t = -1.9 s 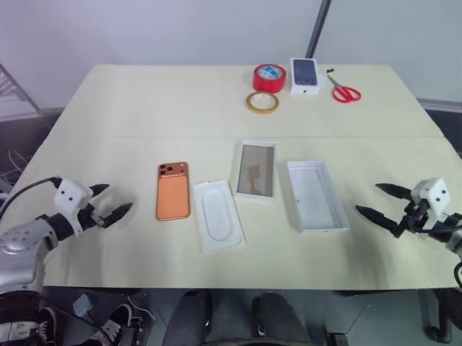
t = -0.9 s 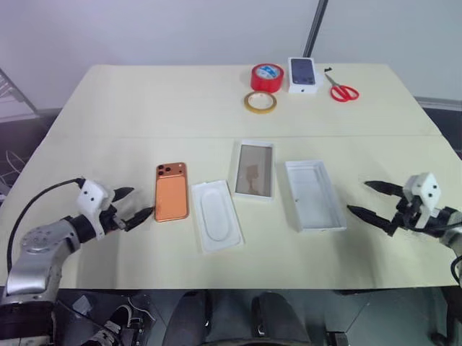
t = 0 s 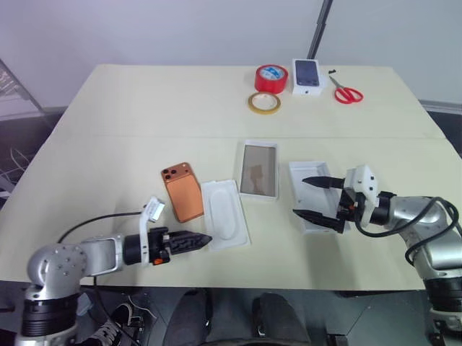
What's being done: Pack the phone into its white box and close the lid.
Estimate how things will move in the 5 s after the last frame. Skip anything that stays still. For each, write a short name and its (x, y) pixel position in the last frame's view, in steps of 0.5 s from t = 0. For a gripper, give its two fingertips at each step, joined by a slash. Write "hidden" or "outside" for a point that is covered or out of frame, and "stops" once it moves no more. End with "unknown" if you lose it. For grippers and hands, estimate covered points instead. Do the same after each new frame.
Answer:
white molded insert tray: (224, 215) (227, 215) (228, 200) (198, 177) (196, 161) (219, 159) (234, 176) (250, 192) (250, 192) (247, 192) (244, 192)
white box base with brown interior: (259, 170) (259, 170) (262, 171) (261, 170) (261, 172) (248, 191) (248, 192) (249, 194) (249, 194) (247, 194) (244, 194)
left gripper: (207, 237)/(212, 239) (222, 239)/(225, 237) (218, 226)/(220, 224) (187, 205)/(190, 203) (186, 191)/(189, 188) (206, 188)/(209, 185) (218, 197)/(222, 195) (230, 205)/(234, 204) (201, 190)/(209, 199) (197, 182)/(206, 194) (193, 182)/(203, 192)
right gripper: (302, 180)/(292, 210) (301, 177)/(291, 208) (298, 177)/(287, 208) (266, 181)/(258, 210) (257, 196)/(255, 200) (244, 221)/(243, 225) (263, 201)/(260, 212) (282, 182)/(277, 200) (256, 194)/(255, 199) (238, 202)/(238, 203) (235, 200)/(235, 201)

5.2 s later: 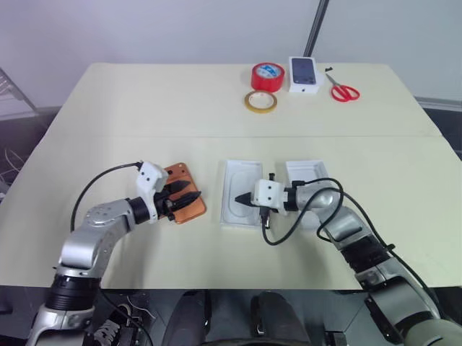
orange phone: (183, 192) (183, 192) (182, 190) (181, 187) (181, 185) (180, 184) (177, 185) (184, 175) (189, 164) (204, 157) (211, 165)
white molded insert tray: (242, 192) (242, 192) (243, 193) (244, 193) (243, 193) (240, 192) (240, 192) (243, 191) (233, 188) (218, 171) (219, 176)
white box base with brown interior: (242, 194) (242, 194) (243, 194) (244, 194) (243, 194) (240, 194) (240, 194) (243, 193) (233, 189) (218, 173) (219, 177)
left gripper: (191, 182)/(201, 192) (162, 190)/(166, 187) (172, 194)/(177, 192) (184, 194)/(189, 190) (187, 194)/(192, 190) (180, 197)/(185, 194) (178, 196)/(182, 194) (186, 188)/(189, 185) (192, 179)/(195, 176) (205, 171)/(210, 168) (209, 176)/(214, 173)
right gripper: (235, 198)/(235, 200) (199, 161)/(199, 163) (195, 183)/(195, 185) (197, 190)/(196, 192) (197, 194)/(197, 196) (196, 195)/(196, 197) (188, 179)/(187, 191) (228, 207)/(229, 223) (233, 218)/(233, 221) (219, 194)/(217, 202) (239, 183)/(235, 208)

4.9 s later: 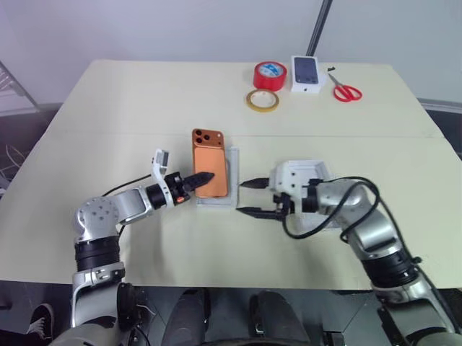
orange phone: (210, 163) (216, 173) (219, 177) (235, 178) (266, 185) (284, 194) stops
white molded insert tray: (219, 176) (219, 176) (219, 176) (235, 178) (266, 185) (284, 194) stops
white box base with brown interior: (219, 177) (219, 177) (219, 177) (235, 179) (266, 186) (284, 195) stops
white box lid with orange phone picture: (317, 195) (317, 195) (317, 195) (324, 198) (340, 202) (354, 204) (365, 203) (366, 203) (363, 203) (359, 203) (335, 185)
left gripper: (210, 177)/(215, 174) (204, 173)/(210, 169) (184, 171)/(188, 171) (213, 178)/(215, 180) (243, 185)/(246, 187) (258, 192)/(261, 194) (243, 177)/(245, 179) (215, 162)/(228, 182) (211, 167)/(223, 195) (217, 171)/(227, 202) (218, 170)/(229, 203)
right gripper: (239, 185)/(235, 209) (238, 179)/(234, 202) (242, 163)/(240, 168) (256, 177)/(255, 179) (286, 184)/(285, 186) (304, 195)/(304, 197) (319, 193)/(318, 195) (342, 169)/(320, 186) (346, 194)/(325, 208) (342, 211)/(329, 217) (323, 204)/(327, 213)

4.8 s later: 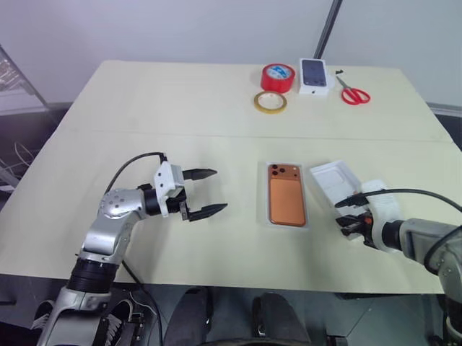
white box lid with orange phone picture: (349, 200) (316, 162) (280, 156) (254, 181) (254, 184) (271, 187) (269, 194) (271, 197) (275, 198) (286, 195) (291, 194)
left gripper: (218, 172)/(228, 205) (218, 168)/(229, 199) (219, 164)/(232, 193) (225, 169)/(235, 188) (240, 184)/(242, 187) (265, 180)/(266, 182) (255, 182)/(256, 184) (244, 192)/(246, 194) (245, 194)/(247, 196) (259, 187)/(261, 189) (265, 179)/(267, 181)
right gripper: (336, 220)/(341, 230) (304, 181)/(307, 187) (273, 174)/(276, 178) (253, 198)/(256, 201) (252, 193)/(256, 196) (294, 178)/(297, 181) (310, 175)/(310, 177) (300, 181)/(299, 183) (292, 185)/(291, 187) (306, 182)/(305, 184) (314, 172)/(313, 174)

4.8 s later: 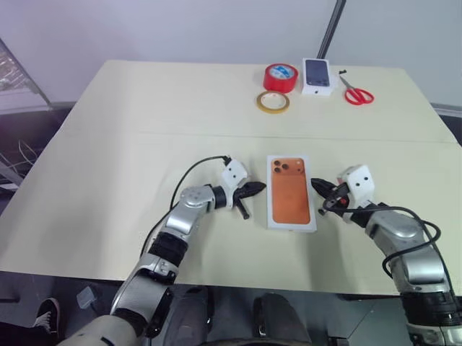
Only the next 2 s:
left gripper: (265, 185)/(266, 187) (266, 171)/(267, 173) (266, 157)/(269, 159) (266, 174)/(270, 179) (261, 182)/(269, 195)
right gripper: (311, 179)/(310, 181) (319, 163)/(318, 165) (327, 146)/(326, 149) (295, 175)/(291, 180) (289, 190)/(280, 203)

